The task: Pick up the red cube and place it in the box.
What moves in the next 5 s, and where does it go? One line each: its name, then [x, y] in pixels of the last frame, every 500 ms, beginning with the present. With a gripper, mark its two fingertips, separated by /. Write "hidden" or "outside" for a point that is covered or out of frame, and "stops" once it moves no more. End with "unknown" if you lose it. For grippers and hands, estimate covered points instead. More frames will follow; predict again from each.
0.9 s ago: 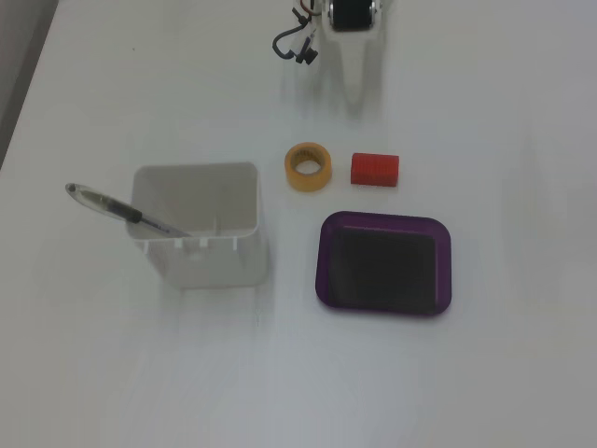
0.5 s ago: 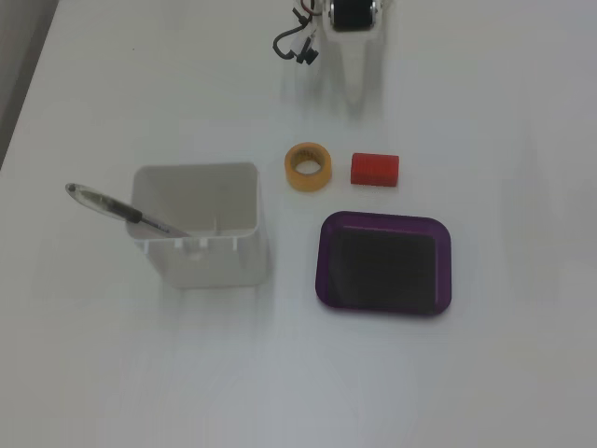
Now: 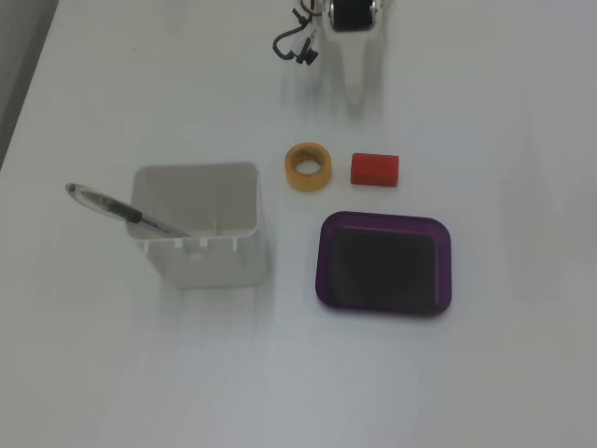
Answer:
red cube: [375, 170] [375, 170] [375, 170] [375, 170] [375, 170] [378, 166] [394, 160] [441, 171] [438, 228] [405, 251] [396, 247]
gripper: [353, 94]/[353, 95] [356, 91]/[356, 91] [363, 106]/[361, 122] [416, 148]/[413, 178] [376, 158]/[368, 189] [375, 167]/[373, 177] [384, 148]/[383, 154] [441, 157]/[443, 161] [424, 232]/[426, 236] [396, 251]/[396, 256] [394, 245]/[394, 250]

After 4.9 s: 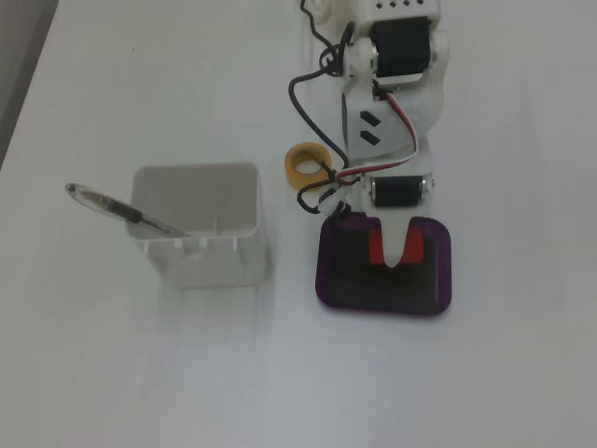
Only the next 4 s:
gripper: [394, 245]/[395, 250] [393, 239]/[396, 251] [399, 201]/[403, 217] [391, 105]/[395, 120] [375, 80]/[377, 89] [332, 91]/[327, 92] [333, 100]/[329, 106] [334, 92]/[334, 93] [334, 93]/[334, 94]

